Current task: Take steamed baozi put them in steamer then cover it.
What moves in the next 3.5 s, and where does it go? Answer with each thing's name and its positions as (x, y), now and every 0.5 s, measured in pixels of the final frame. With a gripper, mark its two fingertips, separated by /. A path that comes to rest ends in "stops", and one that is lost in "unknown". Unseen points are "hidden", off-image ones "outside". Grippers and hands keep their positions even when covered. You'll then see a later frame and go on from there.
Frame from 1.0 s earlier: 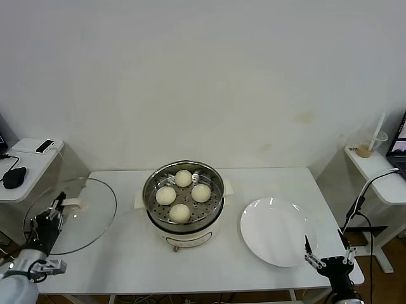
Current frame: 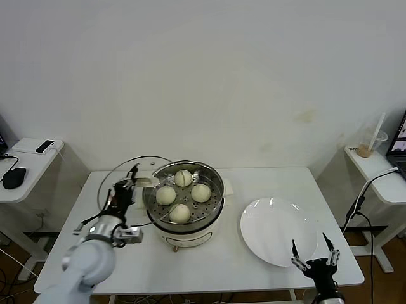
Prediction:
glass lid with cream handle: (141, 191) (168, 186) (181, 188) (183, 190) stops
robot's left gripper: (133, 168)/(133, 170) (164, 160)/(164, 162) (178, 163)/(178, 165) (179, 168)/(180, 169) (180, 170)/(180, 171) (178, 165)/(180, 175) (174, 168)/(182, 187) (119, 183)/(150, 193)
robot's right gripper: (327, 236)/(298, 241) (320, 238)/(292, 244) (316, 240)/(288, 246) (312, 241)/(284, 247) (309, 241)/(282, 248) (308, 242)/(281, 249) (310, 244)/(283, 251) (305, 243)/(279, 251)

